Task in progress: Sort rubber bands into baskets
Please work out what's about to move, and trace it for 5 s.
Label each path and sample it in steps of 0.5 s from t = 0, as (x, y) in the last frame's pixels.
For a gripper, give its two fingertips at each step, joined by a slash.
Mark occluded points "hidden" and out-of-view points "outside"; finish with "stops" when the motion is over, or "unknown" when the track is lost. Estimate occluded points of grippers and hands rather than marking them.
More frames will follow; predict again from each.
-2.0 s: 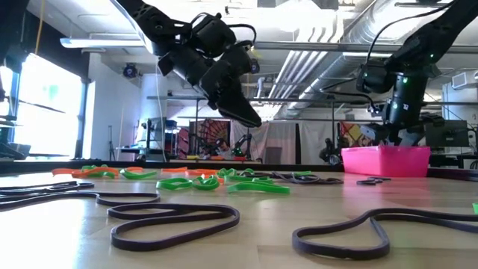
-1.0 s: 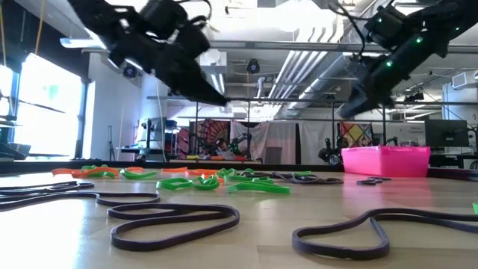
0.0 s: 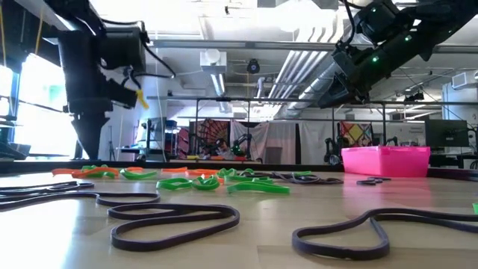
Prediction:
orange rubber band: (68, 171) (68, 171) (73, 167) (132, 149) (183, 118) (208, 93) (214, 90) (220, 93) (287, 93) (339, 116) (387, 146)
robot's left gripper: (92, 157)/(94, 159) (78, 170)/(79, 173) (83, 169)/(83, 169) (139, 143)/(139, 143) (193, 108)/(193, 108) (215, 84)/(215, 84) (218, 73)/(218, 73) (221, 85)/(222, 82) stops
robot's right gripper: (317, 105)/(319, 106) (317, 105)/(319, 106) (317, 105)/(319, 106) (310, 113)/(311, 115) (260, 103)/(260, 104) (223, 86)/(229, 83) (217, 79)/(221, 77) (228, 91)/(228, 90) (290, 90)/(290, 90) (367, 103)/(367, 103) (392, 144)/(392, 144)

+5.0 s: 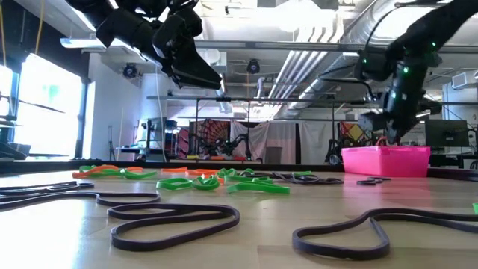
orange rubber band: (96, 171) (96, 171) (96, 171) (96, 171) (96, 171) (100, 163) (106, 152) (111, 141) (135, 121) (173, 101) (211, 90)
green rubber band: (105, 173) (105, 173) (105, 173) (105, 173) (105, 173) (107, 169) (111, 164) (114, 160) (115, 169) stops
robot's left gripper: (221, 87)/(221, 81) (219, 89)/(220, 85) (168, 100)/(165, 98) (113, 140)/(110, 141) (114, 161)/(110, 164) (109, 172)/(106, 174) (111, 157)/(111, 158) (113, 129)/(113, 130) (125, 112)/(125, 112) (181, 87)/(181, 87) (227, 74)/(227, 74)
robot's right gripper: (392, 144)/(392, 144) (387, 152)/(395, 151) (355, 129)/(364, 130) (322, 107)/(327, 109) (322, 105)/(328, 107) (322, 104)/(328, 107) (322, 104)/(328, 106) (320, 102)/(325, 102) (306, 96)/(309, 98) (278, 130)/(281, 130) (289, 132)/(290, 132)

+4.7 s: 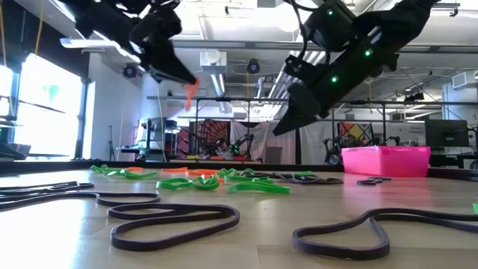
orange rubber band: (191, 93) (224, 87) (234, 81) (245, 82) (253, 80) (259, 76) (260, 73) (260, 71) (269, 73) (312, 97) (355, 121)
robot's left gripper: (197, 82)/(197, 82) (235, 74)/(235, 74) (237, 69)/(237, 69) (248, 62)/(248, 62) (262, 71)/(262, 71) (265, 60)/(265, 60) (266, 56)/(266, 56) (268, 53)/(268, 53) (268, 56)/(268, 55) (264, 72)/(266, 68) (259, 85)/(262, 82)
robot's right gripper: (275, 133)/(279, 132) (293, 129)/(293, 129) (292, 134)/(292, 134) (287, 120)/(287, 120) (291, 130)/(291, 130) (282, 115)/(287, 120) (262, 81)/(267, 90) (255, 67)/(257, 74) (258, 76)/(258, 77) (274, 112)/(274, 112) (350, 120)/(350, 120)

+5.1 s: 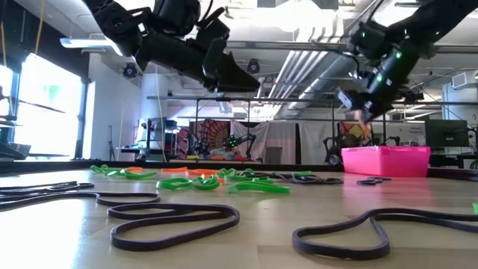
orange rubber band: (204, 175) (204, 175) (204, 175) (204, 175) (204, 175) (202, 170) (226, 129) (257, 66) (255, 64) (256, 74) (295, 92)
robot's left gripper: (256, 90)/(260, 87) (239, 119)/(243, 118) (204, 149)/(207, 152) (204, 155)/(207, 156) (206, 173)/(208, 176) (210, 168)/(211, 168) (239, 119)/(239, 119) (264, 55)/(264, 55) (265, 51)/(265, 51) (263, 68)/(263, 65) (254, 73)/(255, 67)
robot's right gripper: (363, 124)/(363, 124) (381, 152)/(381, 152) (376, 154)/(385, 150) (358, 151)/(368, 147) (345, 125)/(354, 123) (328, 106)/(329, 107) (299, 99)/(300, 101) (265, 73)/(269, 81) (242, 56)/(248, 63) (248, 74)/(248, 74) (284, 97)/(284, 97)

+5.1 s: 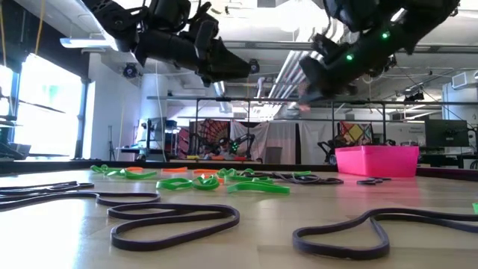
orange rubber band: (304, 96) (368, 131) hidden hidden hidden hidden hidden hidden hidden hidden hidden
orange rubber band: (175, 170) (175, 170) (175, 170) (175, 170) (175, 170) (175, 170) (175, 170) (174, 170) (174, 170) (185, 162) (213, 140)
robot's left gripper: (249, 74)/(250, 69) (214, 95)/(216, 92) (206, 105)/(208, 104) (197, 113)/(200, 112) (197, 125)/(200, 126) (189, 139)/(190, 140) (185, 155)/(188, 156) (177, 167)/(181, 169) (174, 169)/(177, 169) (179, 168)/(179, 168) (199, 141)/(199, 141)
robot's right gripper: (299, 103)/(299, 103) (361, 129)/(361, 129) (380, 151)/(382, 150) (370, 137)/(377, 135) (340, 114)/(347, 116) (310, 110)/(311, 111) (316, 112)/(316, 112) (316, 112)/(316, 112) (316, 112)/(316, 112) (316, 112)/(316, 112) (313, 100)/(316, 105)

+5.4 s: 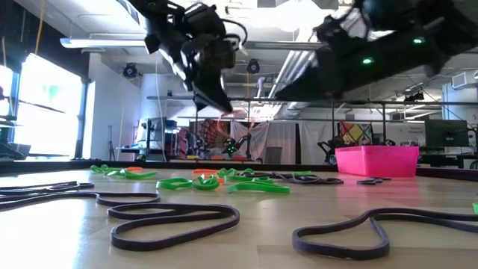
orange rubber band: (235, 123) (238, 114) (244, 115) (322, 106) (383, 110) (394, 124) (393, 133) (384, 141) hidden hidden hidden
robot's left gripper: (231, 111)/(231, 111) (238, 102)/(238, 102) (242, 108)/(242, 105) (253, 101)/(254, 97) (256, 108)/(256, 105) (253, 112)/(254, 110) (247, 117)/(249, 115) (246, 119)/(247, 118) (242, 123)/(245, 121) (220, 106)/(222, 105) (190, 107)/(190, 107)
robot's right gripper: (275, 97)/(280, 97) (248, 112)/(253, 106) (254, 105)/(254, 105) (321, 101)/(321, 101) (391, 104)/(391, 104) (404, 111)/(404, 110) (399, 132)/(399, 132) (379, 134)/(379, 134) (373, 139)/(383, 138) (368, 132)/(371, 132) (344, 114)/(344, 114)

